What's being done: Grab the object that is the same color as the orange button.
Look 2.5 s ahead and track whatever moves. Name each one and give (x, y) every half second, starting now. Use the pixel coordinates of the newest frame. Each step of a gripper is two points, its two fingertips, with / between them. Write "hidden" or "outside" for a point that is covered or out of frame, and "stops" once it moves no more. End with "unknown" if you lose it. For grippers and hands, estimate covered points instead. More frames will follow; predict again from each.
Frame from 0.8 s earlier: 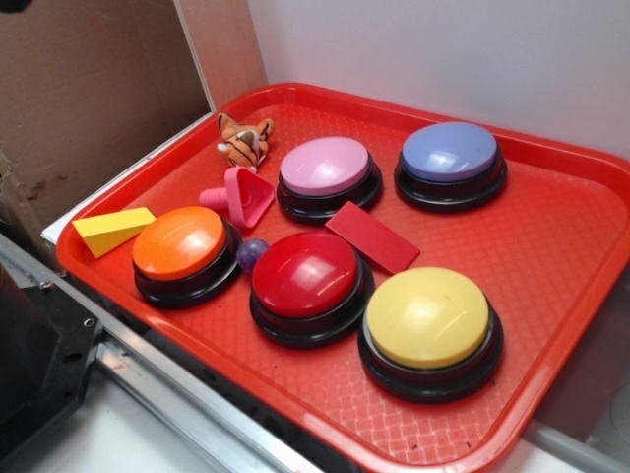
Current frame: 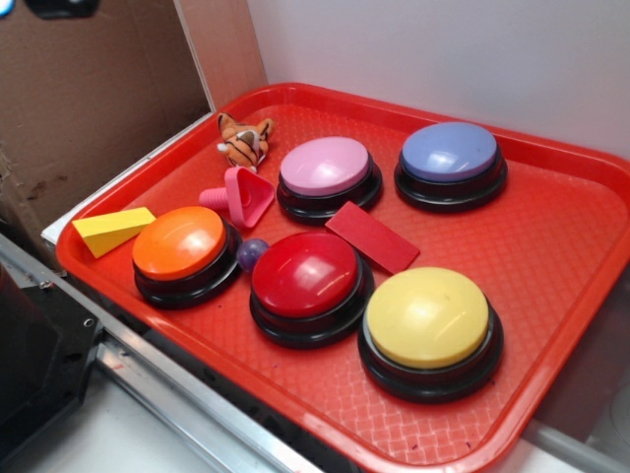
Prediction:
orange plush tiger: (244, 141) (244, 141) (244, 141) (244, 141) (243, 142) (234, 95)
robot's right gripper: (9, 9)/(80, 10) (118, 92)/(196, 73) (180, 139)/(246, 114) (236, 166)/(296, 144) (241, 161)/(286, 148) (240, 105)/(285, 104)

